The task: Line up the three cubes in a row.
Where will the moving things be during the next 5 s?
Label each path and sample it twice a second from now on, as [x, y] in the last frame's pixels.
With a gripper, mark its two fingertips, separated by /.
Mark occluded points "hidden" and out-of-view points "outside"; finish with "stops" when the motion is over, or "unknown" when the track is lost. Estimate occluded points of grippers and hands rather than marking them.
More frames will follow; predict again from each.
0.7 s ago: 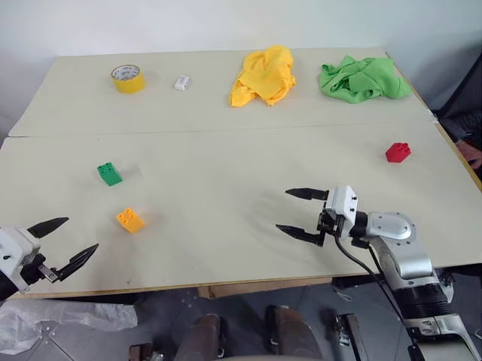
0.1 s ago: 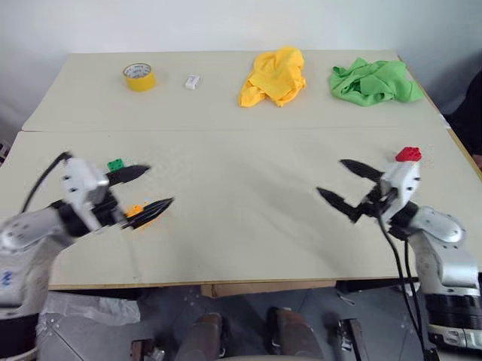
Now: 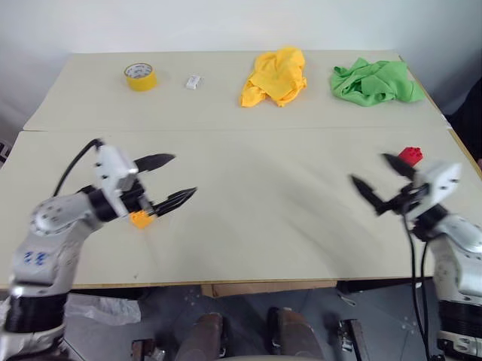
red toy brick: [410, 157] [408, 156] [406, 154] [402, 153] [371, 157] [273, 198] [265, 197] stops
left gripper: [176, 156]/[197, 188] [203, 158]/[221, 190] [223, 160]/[240, 192] [221, 162]/[239, 193] [215, 163]/[232, 195] [191, 171]/[208, 201] [177, 162]/[197, 193] [97, 181]/[128, 199] [23, 211]/[64, 215] [66, 173]/[100, 179] [101, 161]/[130, 165]
right gripper: [381, 153]/[349, 175] [399, 150]/[375, 160] [413, 148]/[397, 150] [410, 149]/[397, 157] [376, 153]/[368, 163] [279, 188]/[278, 205] [270, 183]/[270, 207] [266, 175]/[265, 210] [262, 176]/[260, 215] [263, 169]/[260, 209] [258, 163]/[255, 205]

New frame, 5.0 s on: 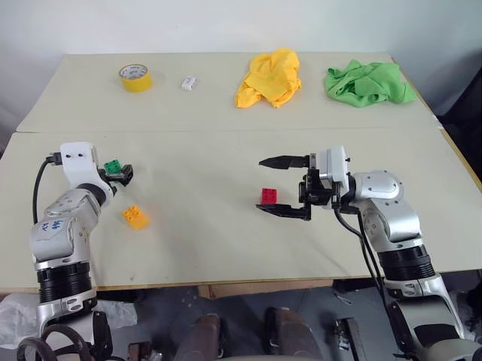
green toy brick: [116, 171] [125, 157] [135, 143] [208, 181] [231, 193] [235, 196] [235, 197] [236, 198] [227, 199] [230, 199] [233, 198]
orange toy brick: [136, 217] [137, 217] [139, 216] [136, 217] [139, 216] [144, 214] [143, 214] [143, 214] [135, 218] [159, 202] [183, 187]
left gripper: [101, 161]/[130, 165] [112, 150]/[135, 160] [124, 140]/[140, 155] [202, 175]/[206, 192] [226, 184]/[227, 204] [230, 183]/[231, 208] [172, 189]/[183, 217] [104, 208]/[127, 232] [123, 202]/[144, 224] [159, 191]/[170, 210] [195, 181]/[195, 196]
right gripper: [258, 163]/[255, 205] [269, 157]/[265, 199] [279, 151]/[274, 193] [311, 158]/[302, 196] [321, 177]/[311, 212] [323, 192]/[313, 226] [294, 192]/[290, 232] [261, 195]/[265, 240] [255, 204]/[262, 248] [271, 196]/[275, 239] [288, 189]/[288, 229]

